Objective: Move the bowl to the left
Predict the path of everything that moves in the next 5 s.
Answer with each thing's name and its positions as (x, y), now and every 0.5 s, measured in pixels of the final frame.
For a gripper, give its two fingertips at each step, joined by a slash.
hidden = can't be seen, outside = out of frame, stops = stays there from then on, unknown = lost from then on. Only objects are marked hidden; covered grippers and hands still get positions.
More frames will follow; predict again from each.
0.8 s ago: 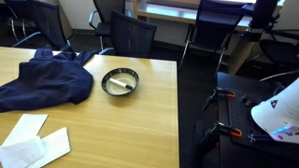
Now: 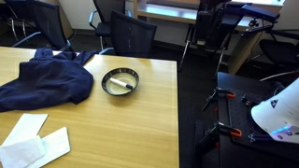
black patterned bowl: (120, 82) (120, 82) (120, 82) (120, 82) (120, 82) (120, 82) (120, 82) (119, 83) (117, 85) (122, 90) (130, 97)
white marker with black cap: (121, 84) (121, 84) (121, 84) (121, 84) (121, 84) (121, 84) (121, 84) (120, 84) (119, 86) (123, 91) (130, 98)
gripper: (209, 40)/(200, 52) (174, 60)/(164, 67) (157, 69)/(146, 75) (151, 69)/(140, 74) (152, 69)/(141, 74) (147, 67)/(138, 70) (139, 73)/(131, 76) (133, 77)/(128, 78) (130, 78)/(129, 78) (132, 81)/(131, 82) (137, 86)/(137, 86)

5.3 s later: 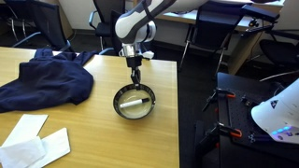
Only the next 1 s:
black patterned bowl: (134, 102) (137, 104) (141, 106)
white marker with black cap: (135, 103) (137, 105) (140, 107)

